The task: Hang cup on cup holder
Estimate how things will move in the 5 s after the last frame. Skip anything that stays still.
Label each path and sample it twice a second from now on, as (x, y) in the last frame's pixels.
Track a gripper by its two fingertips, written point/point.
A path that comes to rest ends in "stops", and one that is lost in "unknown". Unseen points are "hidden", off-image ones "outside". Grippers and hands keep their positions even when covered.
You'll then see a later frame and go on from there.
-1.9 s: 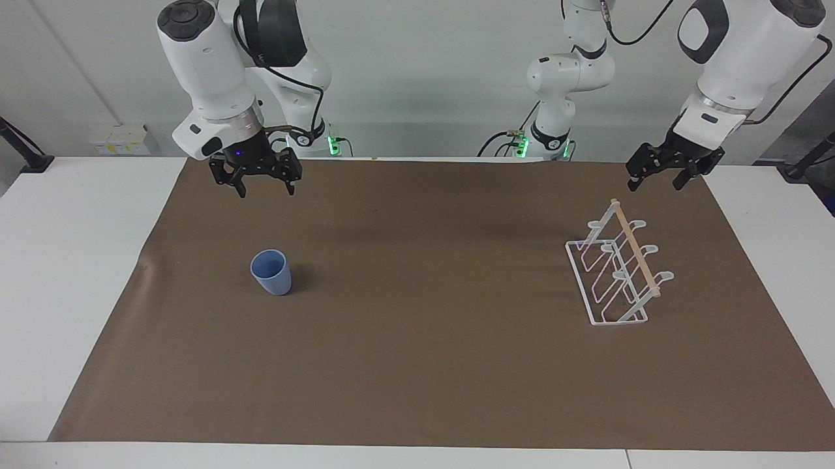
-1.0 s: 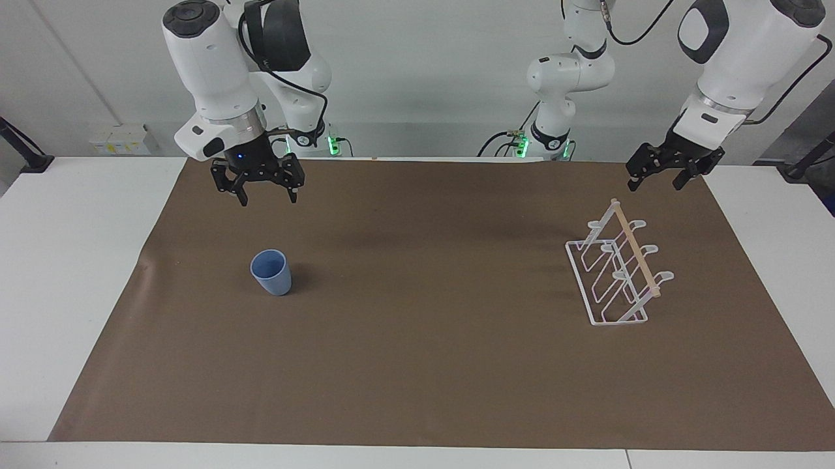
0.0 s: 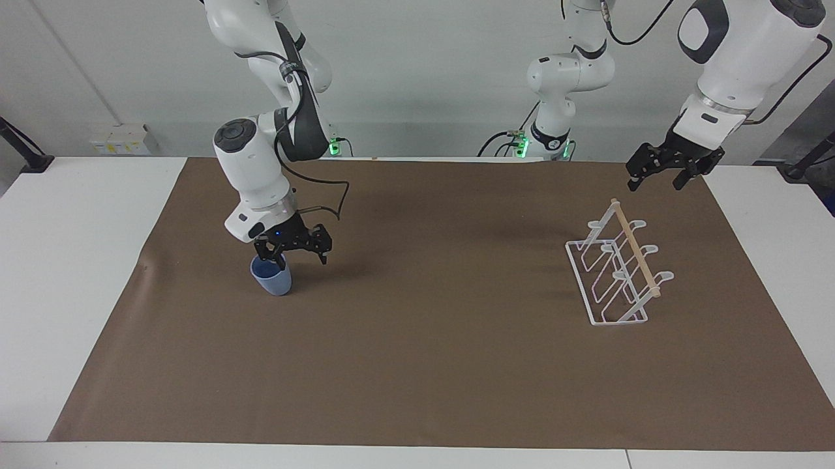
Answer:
blue plastic cup: (271, 272) (271, 272) (271, 272) (271, 272) (273, 273) (285, 274) (324, 269) (385, 259) (450, 236) (497, 206) (510, 196)
robot's left gripper: (634, 187)/(676, 185) (634, 187)/(676, 185) (634, 187)/(676, 185) (634, 187)/(676, 185) (634, 187)/(676, 185) (634, 187)/(676, 185) (634, 187)/(676, 185) (633, 184)/(674, 182) (617, 180)/(642, 165) (609, 181)/(607, 157) (606, 193)/(586, 168)
robot's right gripper: (285, 268)/(323, 263) (281, 268)/(318, 262) (275, 269)/(313, 262) (277, 270)/(311, 264) (290, 271)/(301, 268) (292, 269)/(295, 269) (335, 261)/(338, 260) (391, 248)/(394, 247) (462, 224)/(464, 222) (498, 192)/(501, 190) (512, 183)/(514, 181)

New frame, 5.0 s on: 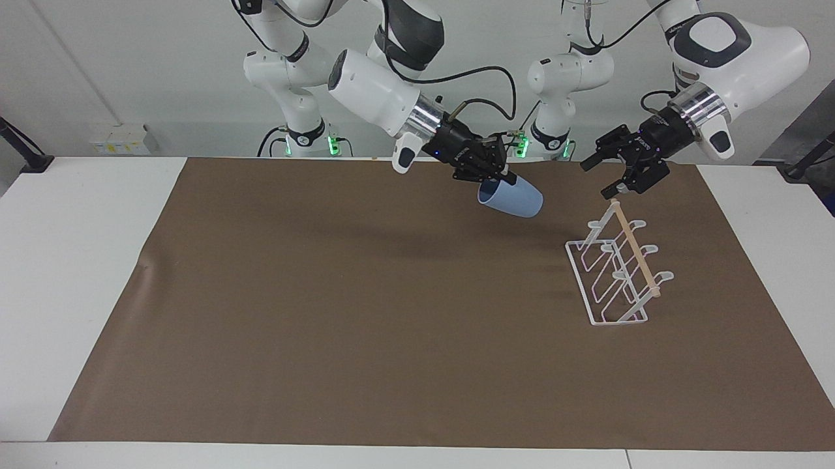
blue plastic cup: (510, 195) (514, 195) (513, 197) (513, 197) (513, 197) (511, 199) (509, 199) (520, 202) (571, 217) (620, 233) (649, 251)
robot's left gripper: (605, 194)/(586, 168) (576, 200)/(560, 173) (564, 212)/(545, 186) (549, 212)/(532, 187) (541, 219)/(523, 193) (532, 219)/(520, 201) (532, 220)/(520, 201) (542, 224)/(532, 206) (591, 230)/(586, 213) (648, 241)/(651, 224) (679, 265)/(685, 245)
robot's right gripper: (512, 183)/(514, 181) (517, 182)/(519, 181) (515, 183)/(517, 182) (516, 183)/(518, 182) (515, 183)/(517, 182) (514, 185)/(516, 184) (508, 188)/(520, 181) (501, 191)/(522, 179) (487, 199)/(518, 181) (442, 225)/(478, 202) (382, 233)/(418, 207)

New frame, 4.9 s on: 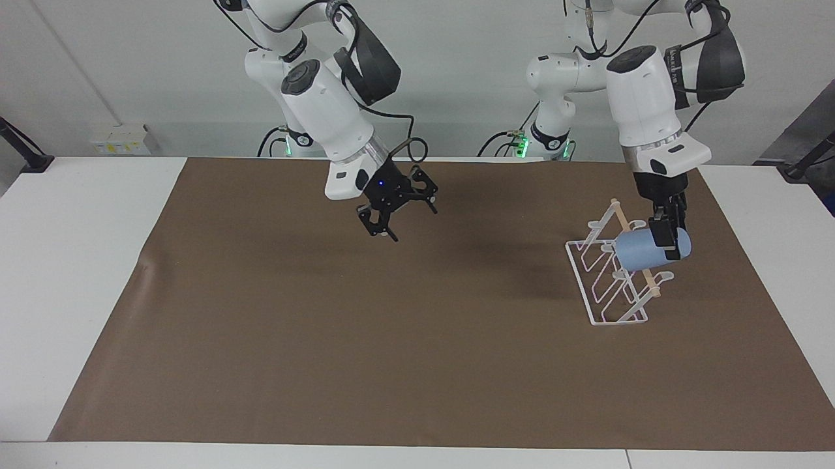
blue plastic cup: (651, 248) (642, 259) (642, 261) (636, 264) (631, 265) (618, 277) (607, 288) stops
robot's left gripper: (677, 256)/(682, 236) (666, 269)/(674, 249) (663, 269)/(673, 247) (655, 273)/(666, 252) (649, 273)/(661, 252) (642, 275)/(654, 254) (636, 277)/(654, 249) (613, 275)/(636, 251) (602, 234)/(635, 218) (602, 191)/(643, 183) (635, 172)/(679, 168)
robot's right gripper: (398, 238)/(434, 213) (351, 205)/(389, 181) (270, 169)/(316, 162) (236, 173)/(280, 169) (242, 166)/(285, 164) stops

